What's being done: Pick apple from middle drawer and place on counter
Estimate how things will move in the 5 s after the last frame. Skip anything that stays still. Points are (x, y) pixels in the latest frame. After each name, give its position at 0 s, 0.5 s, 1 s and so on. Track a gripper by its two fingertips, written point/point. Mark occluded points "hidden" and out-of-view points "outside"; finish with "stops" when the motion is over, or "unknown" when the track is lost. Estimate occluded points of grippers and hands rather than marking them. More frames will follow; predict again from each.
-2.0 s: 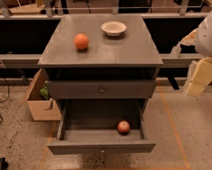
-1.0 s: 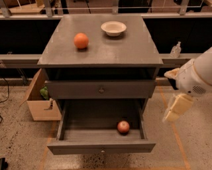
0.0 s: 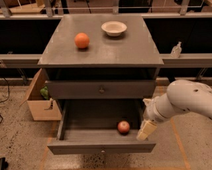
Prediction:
robot gripper: (138, 139)/(143, 100) (139, 139)/(145, 102) (139, 139)/(147, 105) (137, 137)/(145, 105) (133, 137)/(139, 107) (130, 136)/(136, 107) (127, 135)/(133, 108) (126, 136)/(132, 110) (124, 136)/(129, 112) (122, 136)/(126, 114) (120, 133)/(123, 119)

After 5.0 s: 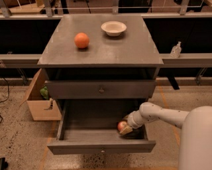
red apple: (124, 127) (126, 126) (131, 124) (136, 116) (140, 107) (144, 97) (147, 85) (146, 64) (140, 48) (130, 41) (124, 41)
robot gripper: (120, 133)/(123, 119) (122, 133)/(125, 118) (127, 131)/(130, 117) (131, 124)/(134, 108) (135, 116)/(138, 98) (139, 107)/(141, 88) (141, 94)/(144, 75) (140, 73)/(144, 55) (135, 57)/(139, 40) (125, 49)/(129, 33) (119, 48)/(124, 32)

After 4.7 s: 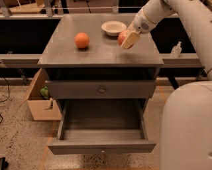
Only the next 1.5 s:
red apple: (126, 39) (123, 41) (121, 44) (119, 45)
robot gripper: (122, 46)/(126, 31) (118, 49)/(123, 33) (114, 51)/(120, 34) (112, 53)/(118, 35)

